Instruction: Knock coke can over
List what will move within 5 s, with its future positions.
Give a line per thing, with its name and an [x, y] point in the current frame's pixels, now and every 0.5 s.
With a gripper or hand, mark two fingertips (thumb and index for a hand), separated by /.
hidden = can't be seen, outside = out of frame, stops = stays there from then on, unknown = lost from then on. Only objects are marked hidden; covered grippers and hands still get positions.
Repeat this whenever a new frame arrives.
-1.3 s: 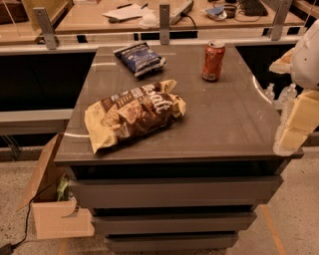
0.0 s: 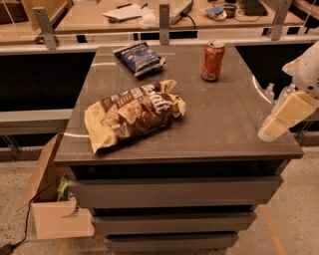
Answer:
robot gripper: [263, 136]/[284, 69] [253, 127]/[279, 72] [248, 121]/[278, 75] [247, 117]/[278, 76] [248, 117]/[280, 76] [238, 109]/[273, 72] [230, 101]/[265, 66] [223, 90]/[261, 57] [215, 77]/[256, 47] [209, 79]/[248, 53] [204, 82]/[239, 58]

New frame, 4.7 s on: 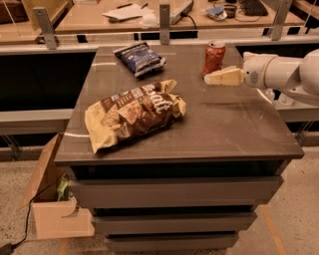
red coke can: [213, 61] [213, 61] [213, 61] [214, 60] [215, 58] [214, 57] [216, 46] [217, 34] [215, 33] [213, 33] [210, 33]
robot gripper: [207, 79]/[245, 54] [203, 82]/[237, 59] [201, 81]/[233, 58] [201, 78]/[229, 58] [203, 73]/[219, 62] [203, 73]/[219, 61] [206, 66]/[221, 48] [208, 58]/[223, 33] [207, 57]/[222, 32] [206, 57]/[221, 31] [204, 58]/[217, 31]
human hand: outside outside outside outside outside outside outside outside outside [172, 60]/[166, 29] [188, 50]/[188, 18]

